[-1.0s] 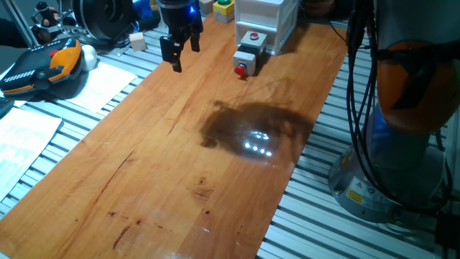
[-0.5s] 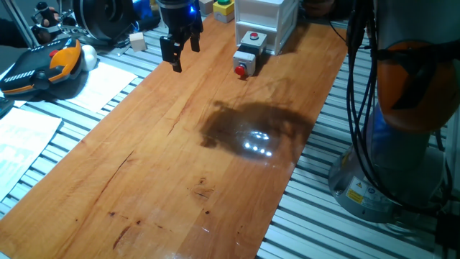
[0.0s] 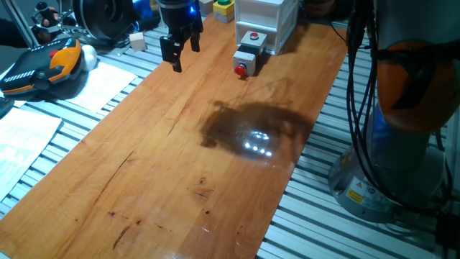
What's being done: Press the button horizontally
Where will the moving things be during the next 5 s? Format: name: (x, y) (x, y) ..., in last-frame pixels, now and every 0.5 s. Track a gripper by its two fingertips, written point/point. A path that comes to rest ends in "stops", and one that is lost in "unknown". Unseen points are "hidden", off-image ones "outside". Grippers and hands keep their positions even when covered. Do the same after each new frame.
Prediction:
gripper: (178, 67)/(195, 49) (181, 68)/(193, 52) (185, 66)/(191, 57) (188, 62)/(188, 61) (188, 62)/(188, 62) (188, 62)/(188, 62) (188, 62)/(188, 62) (188, 62)/(188, 62) (197, 65)/(197, 65) (211, 71)/(211, 71) (218, 68)/(218, 68)

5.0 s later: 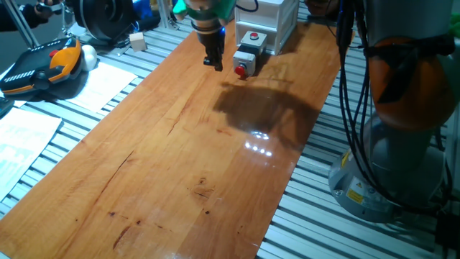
gripper: (218, 68)/(218, 68) (219, 66)/(219, 66) (219, 66)/(219, 66) (226, 67)/(226, 67) (232, 70)/(232, 70) (234, 73)/(234, 73) (236, 72)/(236, 72) (237, 70)/(237, 70) (232, 72)/(232, 72) (222, 71)/(222, 71) (213, 66)/(213, 66)

